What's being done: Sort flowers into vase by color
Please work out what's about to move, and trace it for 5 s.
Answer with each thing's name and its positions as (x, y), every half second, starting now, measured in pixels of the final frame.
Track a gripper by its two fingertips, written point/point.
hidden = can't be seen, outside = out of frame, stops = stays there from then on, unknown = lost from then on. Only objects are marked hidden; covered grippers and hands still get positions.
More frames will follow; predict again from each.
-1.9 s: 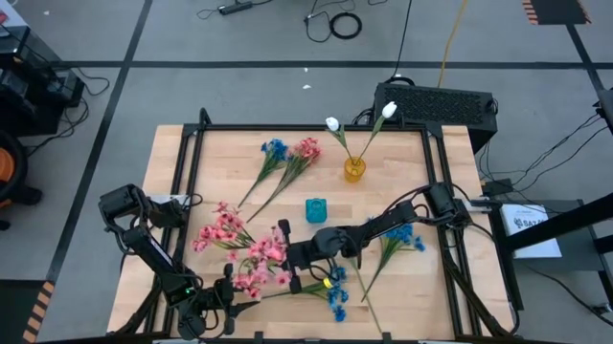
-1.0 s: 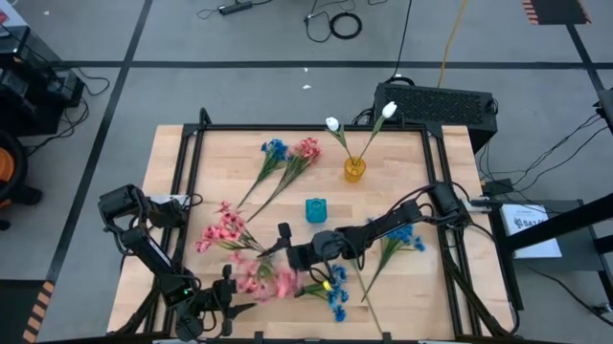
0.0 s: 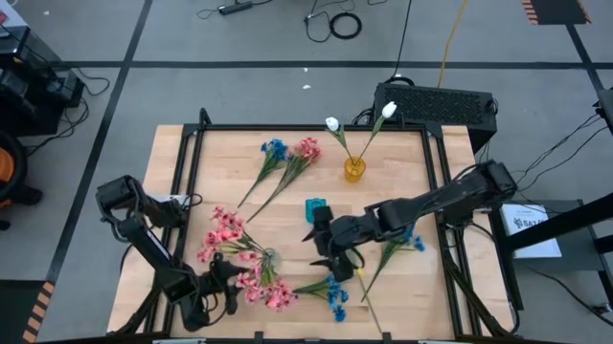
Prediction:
robot's left gripper: (252, 270)/(255, 280) (241, 235)/(248, 242) (236, 216)/(243, 222) (233, 208)/(239, 215) (224, 194)/(230, 201) (235, 169)/(242, 176) (264, 173)/(268, 180) (275, 184)/(278, 191) (275, 186)/(280, 194) (276, 187)/(279, 192) (278, 181)/(278, 181)
robot's right gripper: (311, 263)/(304, 241) (330, 255)/(324, 239) (330, 253)/(325, 242) (332, 254)/(327, 244) (330, 254)/(326, 244) stops

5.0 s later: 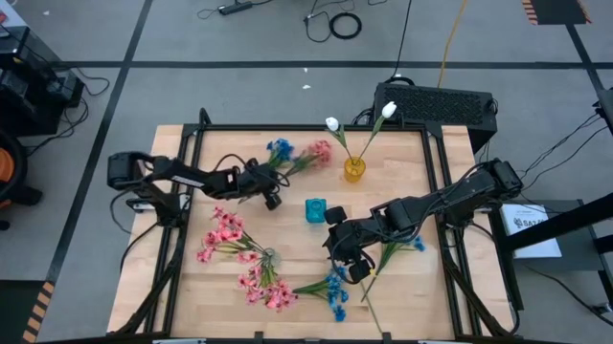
pink flower bunch: (229, 239) (229, 239) (229, 239) (229, 239) (229, 240) (229, 248) stops
pink flower bunch: (298, 166) (295, 138) (294, 124) (267, 119) (264, 133) (278, 154) stops
robot's left gripper: (278, 181)/(278, 181) (276, 163)/(276, 163) (276, 160)/(276, 160) (260, 163)/(260, 164) (263, 178)/(263, 178) (273, 197)/(273, 198) stops
robot's right gripper: (327, 257)/(323, 247) (327, 257)/(323, 247) (327, 258)/(322, 247) (326, 258)/(322, 247) (324, 258)/(320, 248) (325, 258)/(320, 248) (290, 218)/(290, 206) (282, 189)/(284, 171) (275, 187)/(277, 168) (275, 182)/(276, 173) (272, 186)/(272, 175)

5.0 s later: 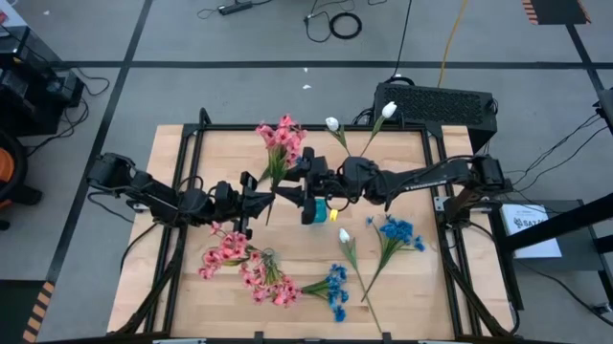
pink flower bunch: (280, 152) (288, 153) (296, 154) (308, 159) (314, 162) (312, 167) (310, 174) (309, 180) (305, 185) (301, 190) (283, 199)
robot's left gripper: (275, 196)/(275, 197) (275, 196)/(275, 197) (268, 190)/(266, 206) (262, 190)/(260, 208) (260, 171)/(263, 188) (265, 153)/(267, 167) stops
robot's right gripper: (272, 186)/(272, 175) (271, 182)/(271, 180) (279, 180)/(279, 180) (296, 184)/(296, 184) (296, 188)/(296, 188) (295, 189)/(295, 189) (293, 200)/(293, 200) (289, 204)/(289, 204) (286, 209)/(286, 209) (285, 213)/(285, 213) (275, 220)/(275, 220)

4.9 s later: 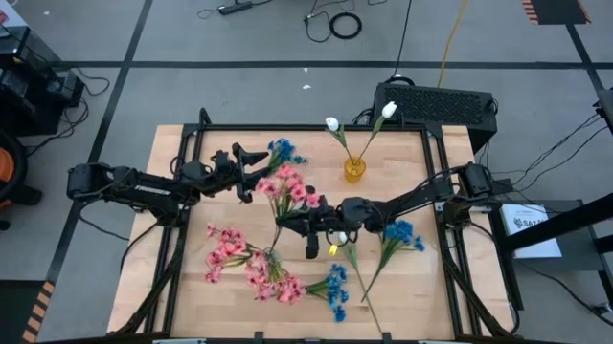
pink flower bunch: (284, 198) (277, 205) (275, 210) (278, 211) stops
robot's left gripper: (269, 155)/(272, 168) (269, 155)/(272, 168) (269, 155)/(272, 169) (270, 156)/(273, 170) (271, 156)/(274, 170) (271, 156)/(274, 170) (266, 152)/(270, 166) (261, 153)/(265, 163) (260, 161)/(264, 167) (261, 169)/(266, 175) (264, 163)/(269, 168)
robot's right gripper: (277, 219)/(277, 219) (273, 223)/(273, 223) (270, 231)/(270, 228) (270, 236)/(270, 226) (271, 244)/(271, 228) (276, 242)/(277, 223) (295, 235)/(298, 215) (340, 236)/(340, 215) (345, 248)/(346, 227) (350, 243)/(349, 222) (362, 244)/(364, 225)

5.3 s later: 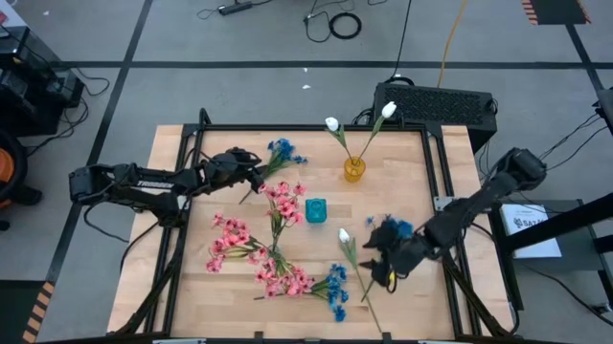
white tulip: (356, 269) (356, 269) (356, 269) (357, 267) (363, 254) (387, 204) (400, 157) (351, 162) (372, 113) (376, 122) (368, 141)
robot's left gripper: (262, 161)/(267, 166) (262, 167)/(267, 172) (263, 174)/(268, 179) stops
robot's right gripper: (359, 265)/(363, 249) (357, 277)/(362, 264) (354, 278)/(361, 265) (356, 271)/(360, 265) (364, 260)/(364, 260) (385, 206)/(385, 206) (408, 148)/(408, 148) (355, 169)/(355, 169) (368, 107)/(368, 107) (372, 121)/(372, 121) (368, 139)/(368, 139)

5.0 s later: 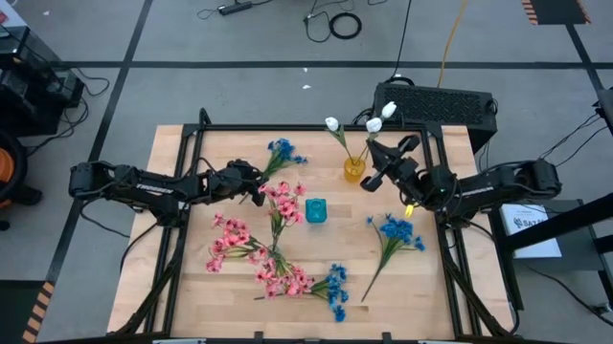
white tulip: (368, 141) (363, 144) (359, 141) (355, 141) (354, 140) (351, 141) (343, 150) (345, 153) stops
robot's right gripper: (368, 139)/(368, 139) (362, 143)/(362, 143) (357, 140)/(357, 140) (353, 140)/(353, 140) (352, 139)/(352, 139) (350, 141)/(350, 141) (345, 146)/(349, 142) (340, 157)/(346, 149) (340, 153)/(346, 146) (338, 155)/(340, 152) (343, 156)/(345, 155)

